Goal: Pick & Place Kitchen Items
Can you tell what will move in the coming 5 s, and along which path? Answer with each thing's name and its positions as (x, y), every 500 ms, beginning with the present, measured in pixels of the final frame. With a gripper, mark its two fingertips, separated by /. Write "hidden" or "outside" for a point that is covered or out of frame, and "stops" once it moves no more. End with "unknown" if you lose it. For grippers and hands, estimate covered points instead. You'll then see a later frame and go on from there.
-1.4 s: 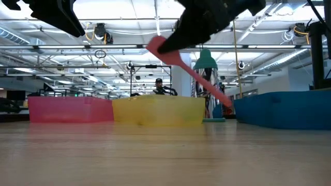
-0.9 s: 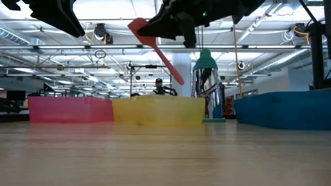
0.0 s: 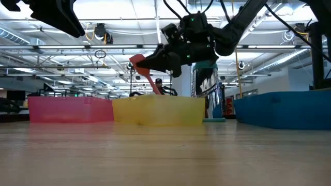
red spatula: (149, 81) (147, 89) (146, 98) (144, 105) (144, 106) (144, 106) (146, 107) (152, 95) (139, 81) (140, 83) (151, 92)
robot's right gripper: (137, 62)/(137, 61) (140, 66)/(140, 65) (141, 74)/(141, 72) (139, 79)/(139, 76) (122, 55)/(126, 58) (117, 95)/(124, 92) (128, 94)/(129, 93) (130, 82)/(130, 81) (124, 45)/(124, 45) (136, 43)/(136, 44) (142, 64)/(143, 65)

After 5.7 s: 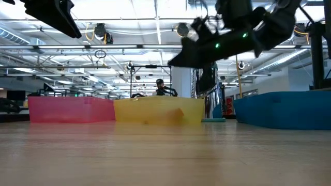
robot's left gripper: (81, 37)/(76, 37) (84, 34)/(80, 32) (87, 31)/(83, 29) stops
robot's right gripper: (167, 64)/(173, 65) (177, 11)/(178, 20) (208, 33)/(207, 51) outside outside outside outside outside outside outside outside

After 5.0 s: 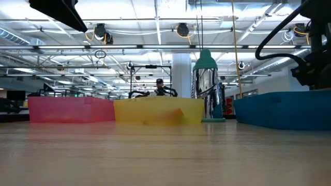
red spatula: (163, 117) (163, 117) (163, 117) (163, 117) (163, 117) (167, 117) (174, 118) (177, 119) stops
orange plastic utensil: hidden hidden (285, 100) (169, 66) (164, 64) (172, 89) (174, 100) (175, 114) (176, 119) stops
yellow translucent bin: (159, 111) (159, 111) (159, 111) (159, 111) (159, 111) (162, 110) (168, 110) (172, 110) stops
robot's left gripper: (87, 31)/(83, 29) (87, 31)/(83, 29) (87, 30)/(83, 29) (87, 31)/(83, 29) (87, 31)/(83, 29) (92, 31)/(89, 30) (97, 35)/(95, 35) (97, 35)/(95, 35) (97, 35)/(95, 35) (95, 33)/(92, 31) (83, 11)/(81, 6)
robot's right gripper: outside outside (240, 94)/(241, 99) (158, 27)/(159, 31) (162, 38)/(164, 39) (162, 66)/(165, 67) (154, 84)/(158, 84) (152, 91)/(156, 91) (141, 73)/(146, 73) (151, 27)/(153, 30) outside

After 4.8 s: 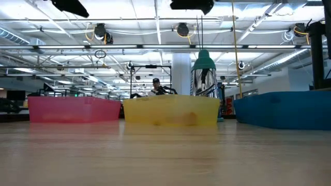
robot's left gripper: (90, 18)/(87, 14) (74, 8)/(72, 2) (75, 24)/(73, 20) (77, 32)/(76, 28) (86, 42)/(85, 39) (90, 48)/(89, 44) (90, 54)/(89, 51) (92, 60)/(91, 58) (91, 66)/(90, 63) stops
robot's right gripper: outside/(170, 6) outside outside/(235, 7) (258, 16)/(251, 24) (260, 15)/(253, 22) (254, 27)/(249, 32) (254, 31)/(249, 37) (255, 39)/(250, 44) (256, 49)/(251, 53) (257, 57)/(252, 61) (258, 65)/(253, 69)

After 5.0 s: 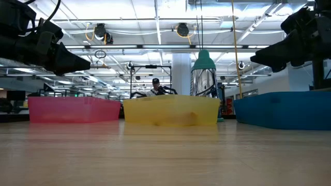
robot's right gripper: (258, 65)/(253, 69) (259, 66)/(254, 70) (258, 65)/(253, 69) (258, 64)/(253, 68) (258, 61)/(253, 65) (261, 56)/(256, 60) (262, 52)/(257, 56) (261, 46)/(256, 51) stops

